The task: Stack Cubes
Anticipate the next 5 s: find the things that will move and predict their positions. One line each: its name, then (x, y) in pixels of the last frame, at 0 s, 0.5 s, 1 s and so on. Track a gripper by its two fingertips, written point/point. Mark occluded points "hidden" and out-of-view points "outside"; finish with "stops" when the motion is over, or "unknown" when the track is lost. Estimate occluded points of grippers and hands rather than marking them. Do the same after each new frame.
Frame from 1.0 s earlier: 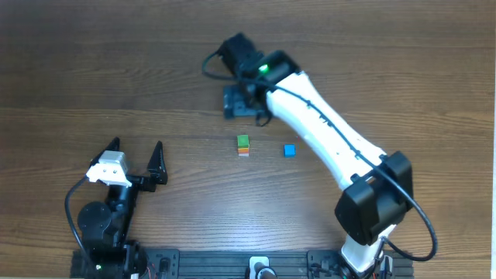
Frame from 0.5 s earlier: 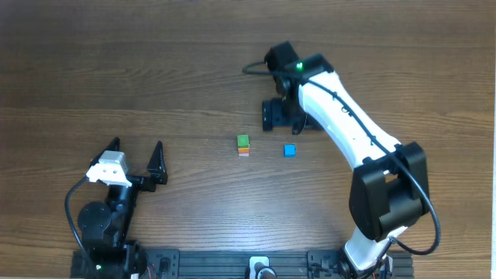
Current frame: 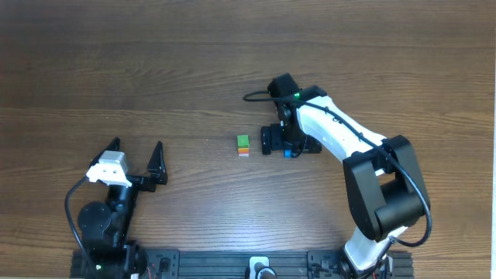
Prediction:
robot's right gripper: (269, 151)/(303, 150) (274, 154)/(299, 153) (279, 153)/(298, 152) (283, 153)/(293, 152) (285, 152)/(291, 151) (262, 132)/(269, 131) (242, 144)/(248, 143) (241, 143)/(248, 142) stops

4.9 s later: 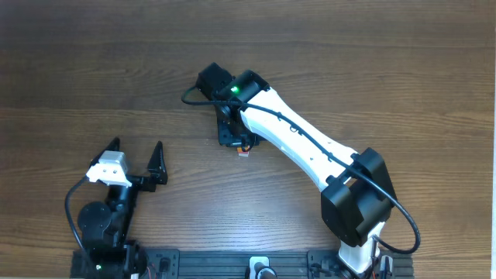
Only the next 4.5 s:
robot's right gripper: (240, 141)/(246, 140) (238, 140)/(247, 140) (230, 140)/(254, 138) (246, 95)/(282, 95) (329, 70)/(369, 75) (346, 116)/(389, 122) (338, 143)/(381, 143) (331, 144)/(373, 141) stops

